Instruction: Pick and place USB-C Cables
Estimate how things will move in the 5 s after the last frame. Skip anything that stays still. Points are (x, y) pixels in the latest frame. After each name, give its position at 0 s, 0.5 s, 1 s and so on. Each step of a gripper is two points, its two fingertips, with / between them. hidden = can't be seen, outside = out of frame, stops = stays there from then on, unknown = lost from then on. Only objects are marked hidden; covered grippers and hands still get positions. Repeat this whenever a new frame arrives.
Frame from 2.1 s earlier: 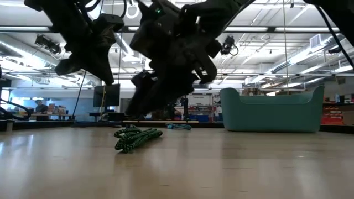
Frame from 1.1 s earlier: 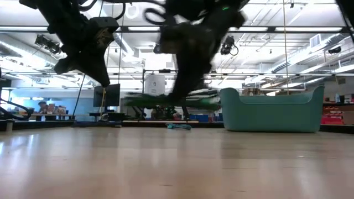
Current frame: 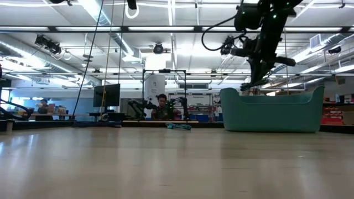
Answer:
light blue cable: (179, 127) (179, 127) (179, 127) (179, 127) (179, 127) (179, 127) (179, 127) (179, 126) (184, 126) (180, 65) (232, 66)
robot's left gripper: outside outside outside outside outside (151, 16)/(151, 14) (113, 62)/(114, 61) (119, 58)/(121, 57) (124, 57)/(125, 57) stops
robot's right gripper: (254, 84)/(255, 85) (243, 106)/(245, 106) (236, 85)/(246, 88) (231, 52)/(237, 60) (185, 56)/(189, 64) (180, 83)/(185, 87) (168, 100)/(175, 103) (174, 124)/(182, 125) (182, 126)/(183, 126) (177, 67)/(178, 67) (228, 66)/(229, 66)

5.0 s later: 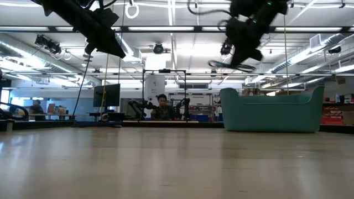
dark blue cable: (97, 124) (97, 124) (97, 124) (97, 124) (97, 124) (97, 124) (97, 124) (97, 124) (98, 124) (177, 71) (223, 62)
robot's left gripper: (124, 56)/(125, 56) (128, 50)/(129, 50) (132, 61)/(133, 61) (122, 91)/(125, 91) (109, 102)/(113, 103) (103, 113)/(107, 116) (102, 124)/(103, 127) (108, 127)/(107, 128) (106, 125)/(106, 125) (175, 71)/(176, 70) (227, 43)/(227, 42)
robot's right gripper: (228, 66)/(229, 66) (268, 98)/(269, 98) (265, 95)/(275, 98) (256, 66)/(265, 71) (257, 65)/(265, 71) (257, 67)/(265, 71) (255, 72)/(263, 77) (249, 78)/(257, 83) (245, 74)/(253, 79) (263, 38)/(269, 45) (271, 27)/(276, 35)

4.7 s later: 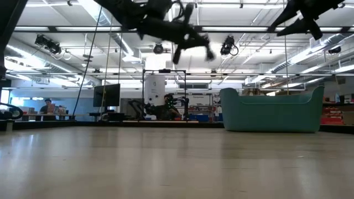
dark blue cable: (208, 49) (233, 71) (242, 83) (240, 91) hidden hidden hidden hidden hidden hidden hidden
robot's left gripper: (205, 46)/(206, 45) (235, 54)/(236, 53) (237, 74)/(240, 72) (236, 83)/(243, 75) (228, 66)/(232, 61) (200, 32)/(200, 32) (169, 32)/(169, 31) (144, 40)/(144, 39) (124, 30)/(124, 29) (100, 33)/(100, 32) (93, 70)/(93, 70)
robot's right gripper: (270, 29)/(275, 37) (271, 27)/(276, 34) (271, 27)/(276, 34) (275, 33)/(280, 40) (279, 38)/(284, 46) (270, 4)/(270, 10) (278, 24)/(278, 24) (279, 49)/(279, 49) (274, 57)/(273, 59) stops

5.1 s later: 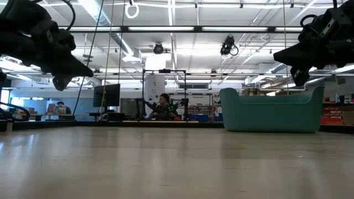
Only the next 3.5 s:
robot's left gripper: (91, 74)/(91, 73) (96, 57)/(96, 56) (94, 54)/(93, 54) (95, 47)/(94, 46) stops

